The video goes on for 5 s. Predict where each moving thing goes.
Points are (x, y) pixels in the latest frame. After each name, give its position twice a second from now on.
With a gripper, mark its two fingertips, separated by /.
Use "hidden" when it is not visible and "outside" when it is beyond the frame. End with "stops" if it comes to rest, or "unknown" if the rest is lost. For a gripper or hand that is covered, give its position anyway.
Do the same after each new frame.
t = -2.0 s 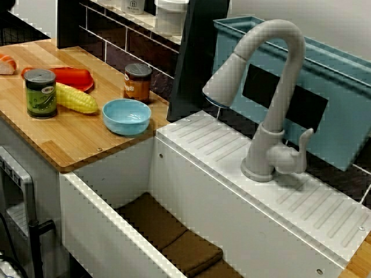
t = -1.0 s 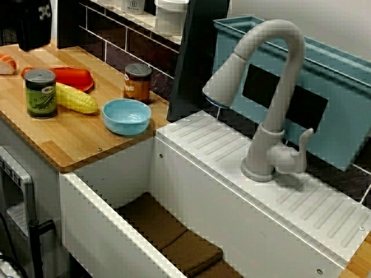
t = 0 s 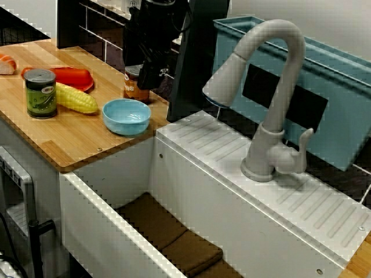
black robot gripper: (132, 67)/(147, 88) (118, 66)/(132, 85) (111, 70)/(125, 85) (116, 76)/(132, 90) (121, 86)/(138, 100) (119, 88)/(136, 102) (118, 84)/(137, 100) (118, 87)/(137, 104) (119, 93)/(138, 111) (126, 114)/(143, 133) (132, 121)/(150, 146)

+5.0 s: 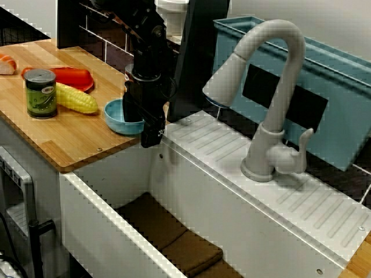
light blue bowl: (128, 116) (132, 114) (130, 107) (117, 97) (99, 81) (82, 65) (67, 51) (61, 46) (59, 48) stops
black robot gripper: (132, 121)/(150, 146) (139, 124)/(147, 135) (136, 114)/(141, 123) (123, 104)/(129, 113) (108, 87)/(114, 95) (93, 71)/(99, 78) (80, 56)/(85, 63) (73, 52)/(79, 58) (71, 53)/(76, 59) stops

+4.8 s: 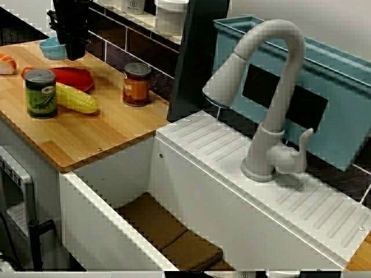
light blue bowl: (59, 49) (59, 48) (65, 55) (67, 59) stops
black robot gripper: (70, 54)/(75, 60) (70, 54)/(75, 60) (72, 57)/(78, 63) (65, 57)/(82, 67) (64, 55)/(84, 66) (66, 53)/(85, 63) (65, 50)/(83, 58) (58, 44)/(74, 52) (43, 43)/(58, 54) (32, 47)/(45, 59) (21, 46)/(33, 58)

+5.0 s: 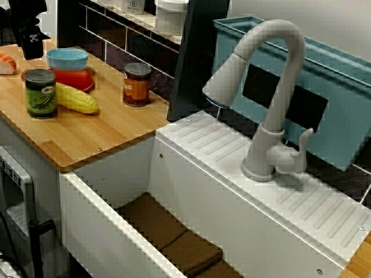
green can: (41, 94) (41, 94) (41, 94) (41, 94) (41, 94) (41, 94) (41, 94) (42, 95) (44, 96) (46, 98) (49, 103)
black robot gripper: (21, 46)/(33, 58) (16, 45)/(28, 58) (9, 45)/(21, 57) (1, 45)/(11, 57) (0, 46)/(8, 58) (4, 55)/(12, 67) (7, 64)/(16, 76) (14, 72)/(22, 82) (24, 79)/(30, 85) (26, 84)/(31, 89) (29, 89)/(35, 94)

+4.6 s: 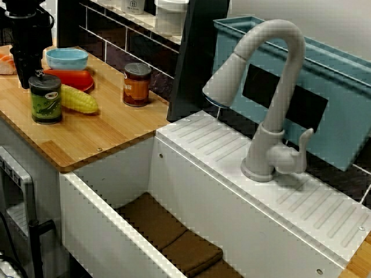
green can: (46, 99) (50, 104) (54, 109) (57, 111) (57, 114) (61, 118) (65, 120) (69, 122) (72, 124) stops
black robot gripper: (25, 85)/(31, 89) (30, 90)/(36, 95) (35, 96)/(42, 102) (37, 98)/(44, 103) (33, 100)/(40, 105) (34, 107)/(41, 111) (36, 106)/(45, 113) (37, 102)/(49, 113) (38, 99)/(53, 113) (39, 90)/(56, 107) (39, 75)/(56, 92)

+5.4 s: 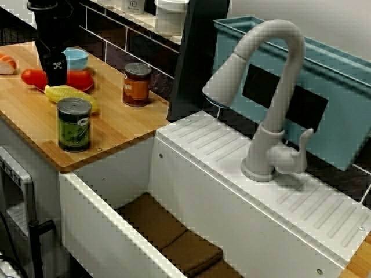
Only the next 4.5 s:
yellow toy corn cob: (71, 98) (71, 98) (71, 98) (71, 98) (70, 100) (70, 98) (71, 93) (71, 89) (72, 87) (74, 85)
black robot gripper: (48, 71)/(57, 85) (57, 74)/(59, 88) (66, 77)/(61, 91) (73, 81)/(62, 95) (70, 92)/(62, 106) (70, 93)/(63, 108) (71, 89)/(65, 104) (71, 85)/(67, 100) (72, 84)/(68, 99) (74, 82)/(71, 98)

